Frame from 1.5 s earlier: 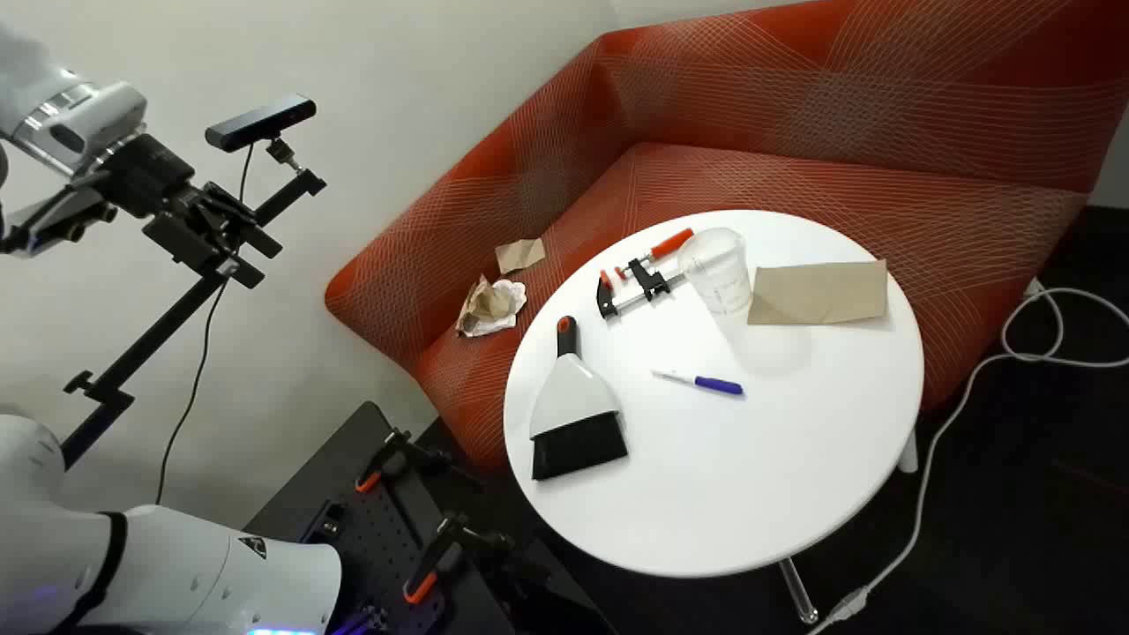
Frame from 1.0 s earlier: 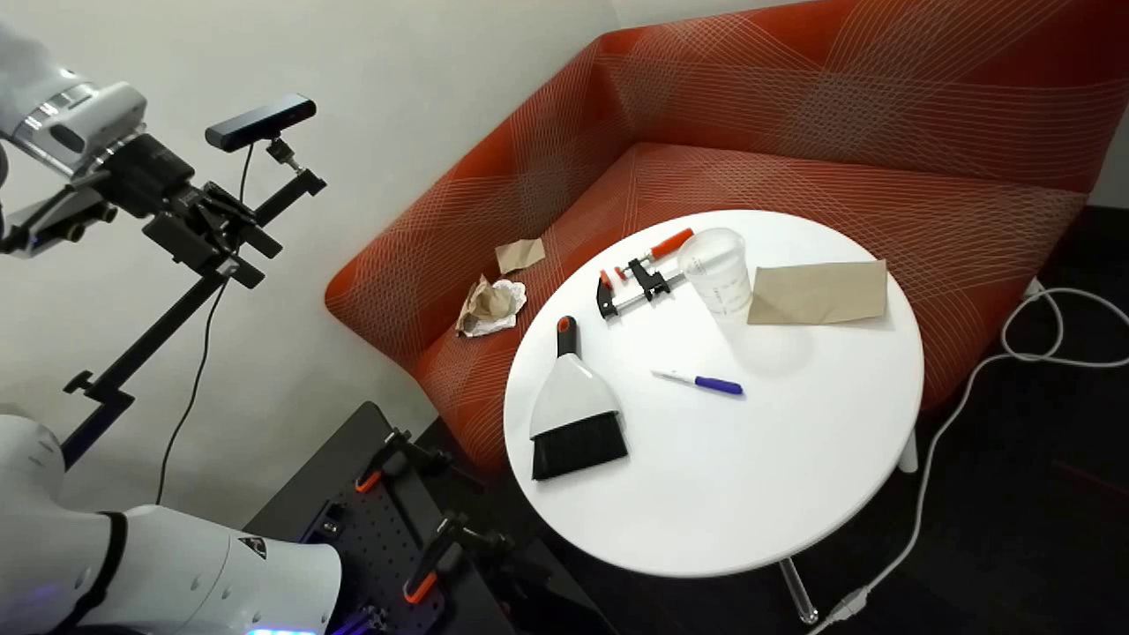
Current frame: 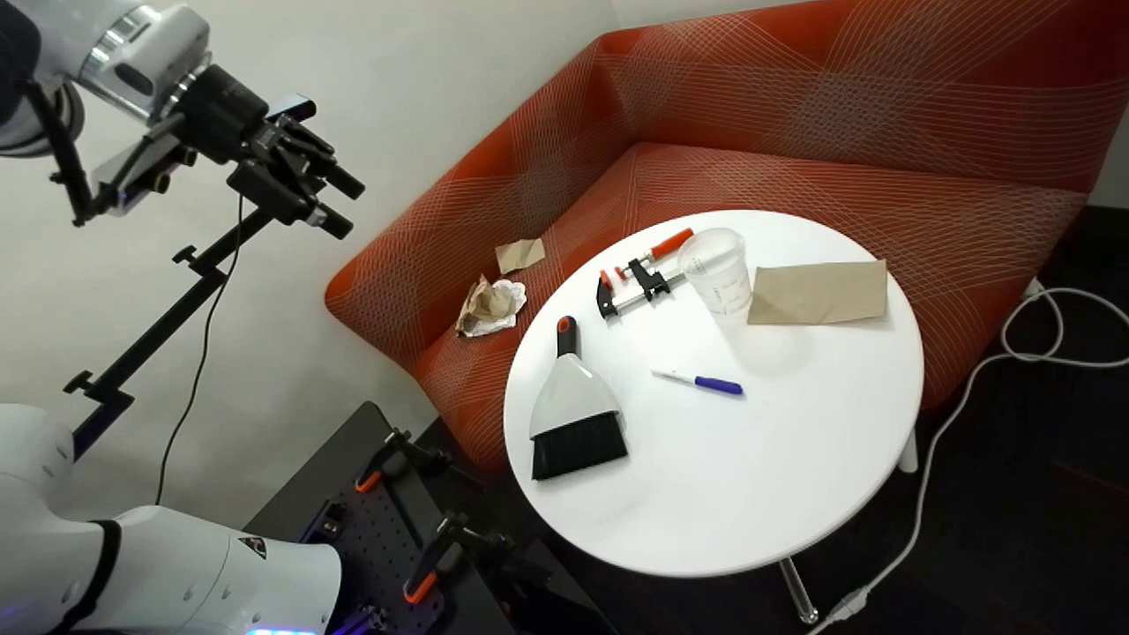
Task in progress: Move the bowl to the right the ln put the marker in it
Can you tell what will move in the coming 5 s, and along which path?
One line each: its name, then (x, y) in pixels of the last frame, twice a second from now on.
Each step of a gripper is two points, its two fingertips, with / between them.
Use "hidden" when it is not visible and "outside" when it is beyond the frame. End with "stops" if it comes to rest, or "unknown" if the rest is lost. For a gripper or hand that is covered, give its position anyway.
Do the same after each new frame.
gripper: (352, 228)/(362, 193) (437, 206)/(440, 172) (466, 201)/(466, 168) (503, 188)/(501, 151) (606, 212)/(599, 173) (658, 244)/(649, 202) (682, 265)/(673, 222) (690, 275)/(682, 229) (707, 295)/(699, 248) (719, 307)/(710, 261) (727, 310)/(721, 281)

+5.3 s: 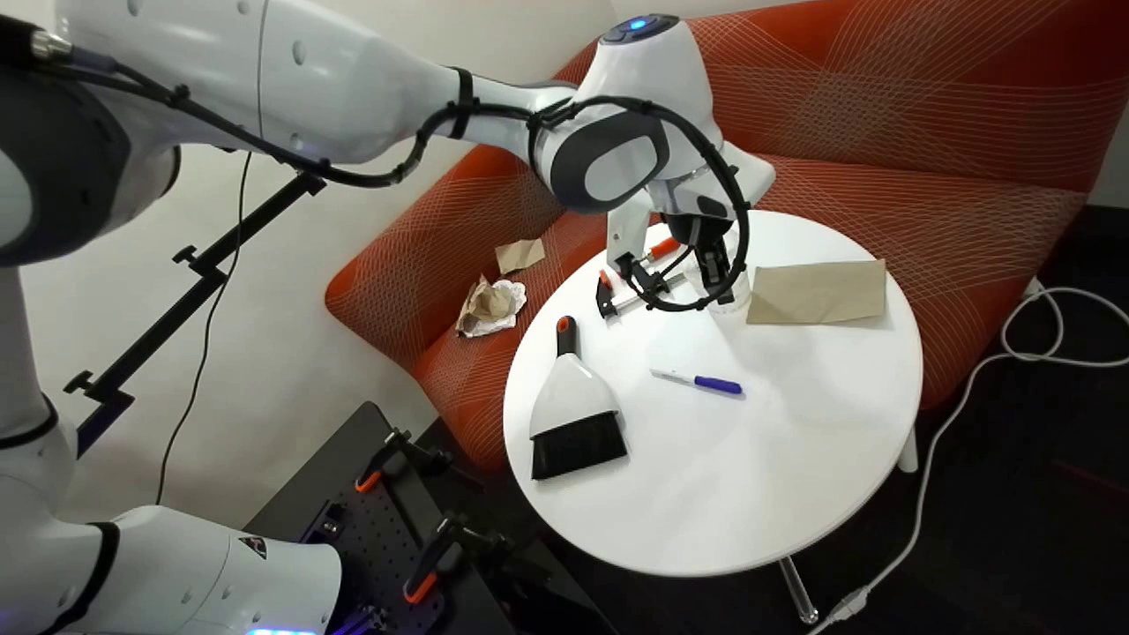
clear plastic cup: (718, 272) (718, 263) (697, 231) (722, 253) (759, 314) (787, 358) (791, 364) (796, 369) stops
gripper: (729, 302)/(725, 286) (726, 289)/(725, 287) (705, 256)/(705, 254) (719, 281)/(720, 278) (756, 348)/(757, 344) (777, 403)/(779, 400) (780, 412)/(794, 390) (747, 389)/(783, 326) (662, 359)/(699, 290) (611, 370)/(645, 309) (631, 390)/(660, 332)

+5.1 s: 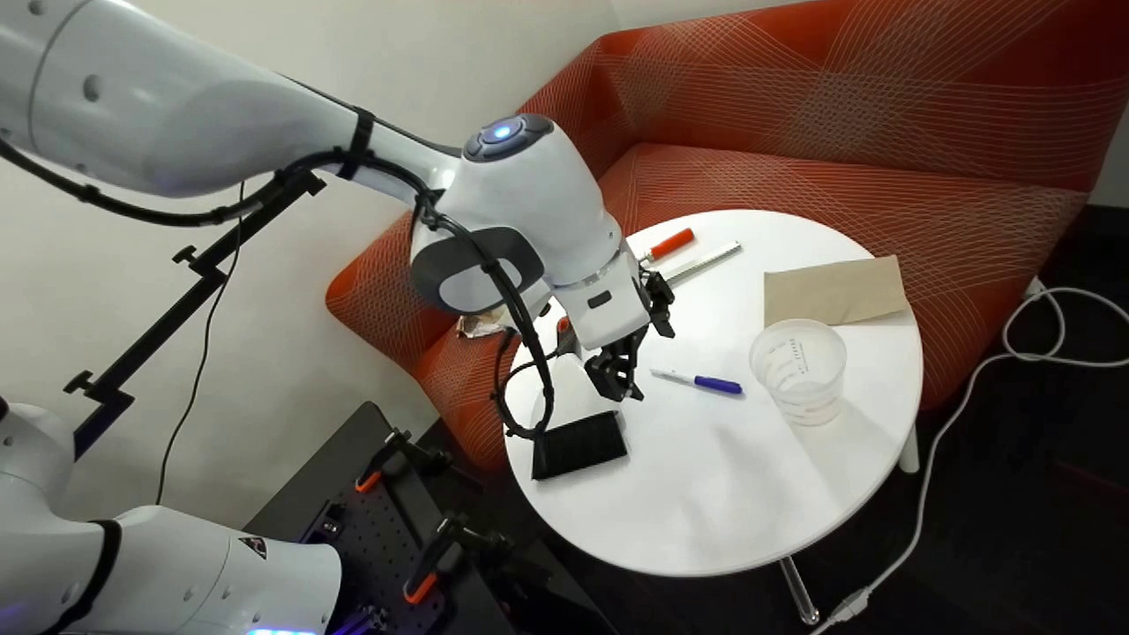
blue and white marker: (699, 381) (699, 381) (699, 381) (699, 381) (699, 372) (697, 331) (689, 280) (698, 263) (723, 262) (763, 260) (812, 269)
gripper: (640, 396)/(668, 339) (677, 400)/(701, 344) (704, 401)/(726, 346) (720, 403)/(736, 362) (733, 386)/(737, 375) (735, 348)/(739, 337) (728, 286)/(732, 274) (735, 266)/(741, 253) (759, 264)/(766, 251) (804, 255)/(812, 240) (850, 261)/(863, 244)

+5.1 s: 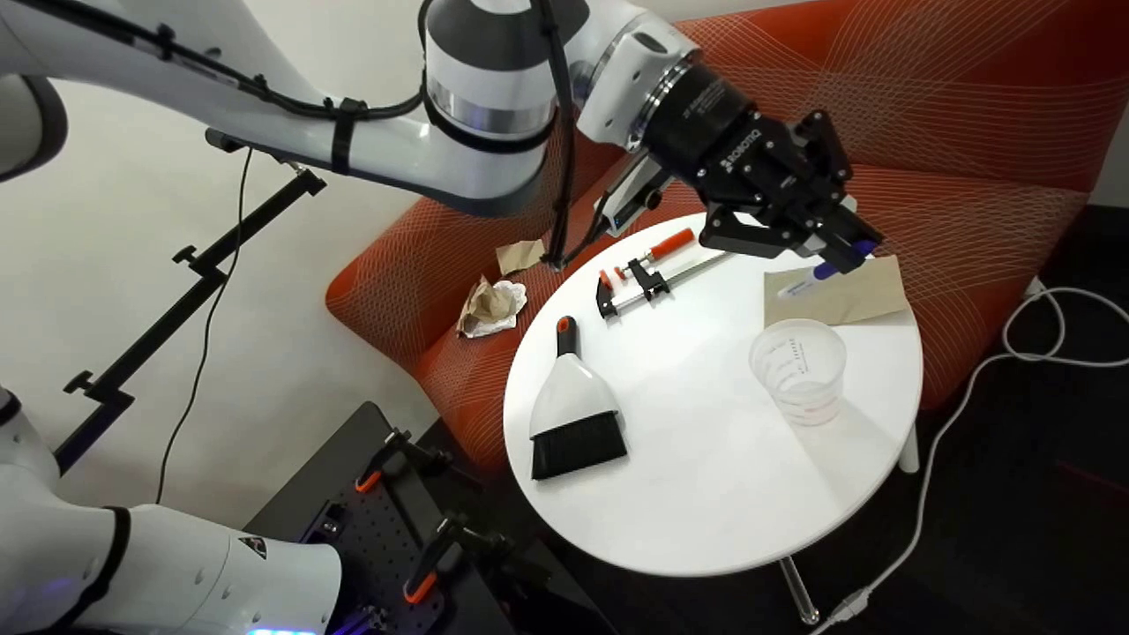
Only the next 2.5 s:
blue and white marker: (826, 272) (826, 282) (818, 297) (820, 317) (819, 336) (819, 355)
gripper: (859, 262)/(873, 246) (845, 267)/(861, 252) (837, 283)/(851, 268) (835, 310)/(848, 296) (831, 330)/(843, 318) (835, 348)/(846, 336)

